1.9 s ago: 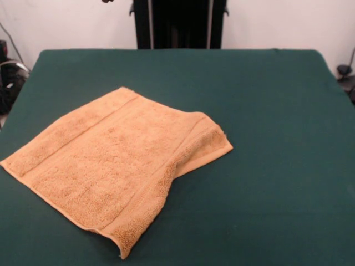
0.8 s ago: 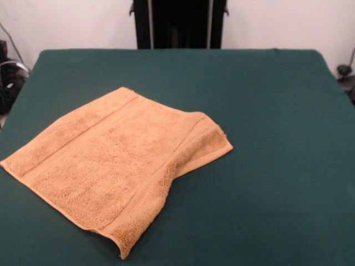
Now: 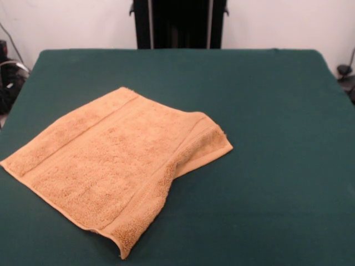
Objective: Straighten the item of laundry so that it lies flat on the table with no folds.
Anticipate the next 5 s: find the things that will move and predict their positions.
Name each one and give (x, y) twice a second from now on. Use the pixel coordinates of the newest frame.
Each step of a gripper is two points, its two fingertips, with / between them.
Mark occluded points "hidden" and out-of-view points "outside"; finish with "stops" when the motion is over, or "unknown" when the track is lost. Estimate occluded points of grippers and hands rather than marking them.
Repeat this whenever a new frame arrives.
gripper: outside (120, 0)/outside (119, 15)/(89, 10) outside outside outside outside (88, 34)/(53, 27) (103, 63)/(71, 57) (108, 72)/(78, 67) (109, 88)/(79, 83)

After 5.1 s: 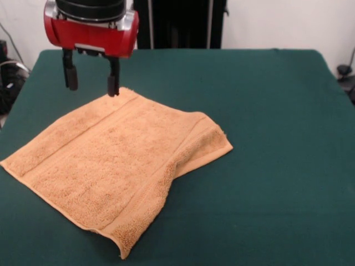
orange towel: (113, 160) (113, 160) (113, 160) (113, 160) (113, 160) (113, 161) (113, 161) (113, 161) (108, 161) (102, 159) (100, 158)
gripper: (110, 93)/(81, 88) (114, 108)/(86, 104) (117, 115)/(90, 111) (123, 134)/(98, 131) (137, 162)/(114, 160) (138, 168)/(116, 166) (138, 169)/(115, 167) (137, 169)/(115, 167) (126, 165)/(104, 162) (112, 160)/(90, 157) (111, 160)/(90, 157)

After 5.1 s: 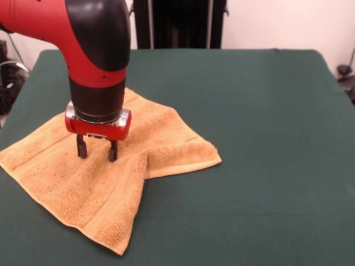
orange towel: (100, 158) (100, 158) (101, 158) (101, 158) (101, 158) (102, 158) (105, 158) (124, 157) (154, 160) (160, 160) (174, 162)
gripper: (111, 160)/(90, 157) (112, 160)/(90, 157) (112, 160)/(91, 156) (114, 160)/(93, 156) (116, 160)/(94, 156) (117, 160)/(95, 156) (121, 159)/(99, 156) (155, 161)/(133, 159) (190, 162)/(169, 161) (197, 162)/(176, 161) (218, 162)/(196, 161)

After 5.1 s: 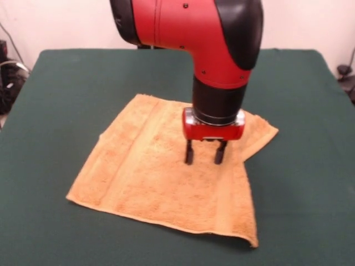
orange towel: (175, 162) (206, 164) (234, 166) (255, 168) (258, 168) stops
gripper: (218, 162)/(196, 161) (250, 163)/(227, 163) (281, 162)/(257, 164) (310, 159)/(287, 161) (310, 158)/(286, 160) (310, 149)/(286, 151) (314, 137)/(289, 140) (281, 144)/(256, 145) (229, 145)/(205, 144) (201, 153)/(177, 151) (197, 148)/(174, 147)

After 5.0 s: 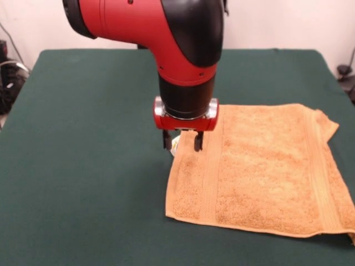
orange towel: (258, 168) (258, 168) (258, 168) (258, 170) (256, 176) (254, 182) (251, 184) (229, 188) (197, 191) (180, 191) (178, 191)
gripper: (197, 148)/(174, 147) (201, 150)/(178, 149) (209, 165)/(187, 164) (208, 167)/(186, 166) (204, 180)/(181, 179) (200, 188)/(177, 187) (198, 189)/(175, 189) (169, 194)/(145, 192) (129, 191)/(105, 189) (110, 187)/(86, 184) (115, 174)/(92, 171)

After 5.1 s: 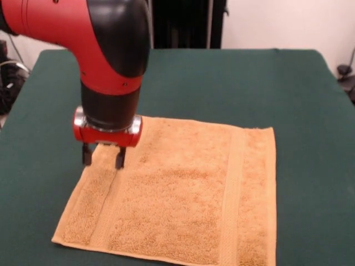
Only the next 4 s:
gripper: (114, 175)/(91, 172) (129, 123)/(105, 120) (128, 71)/(101, 68) (57, 35)/(21, 29) outside outside outside outside outside

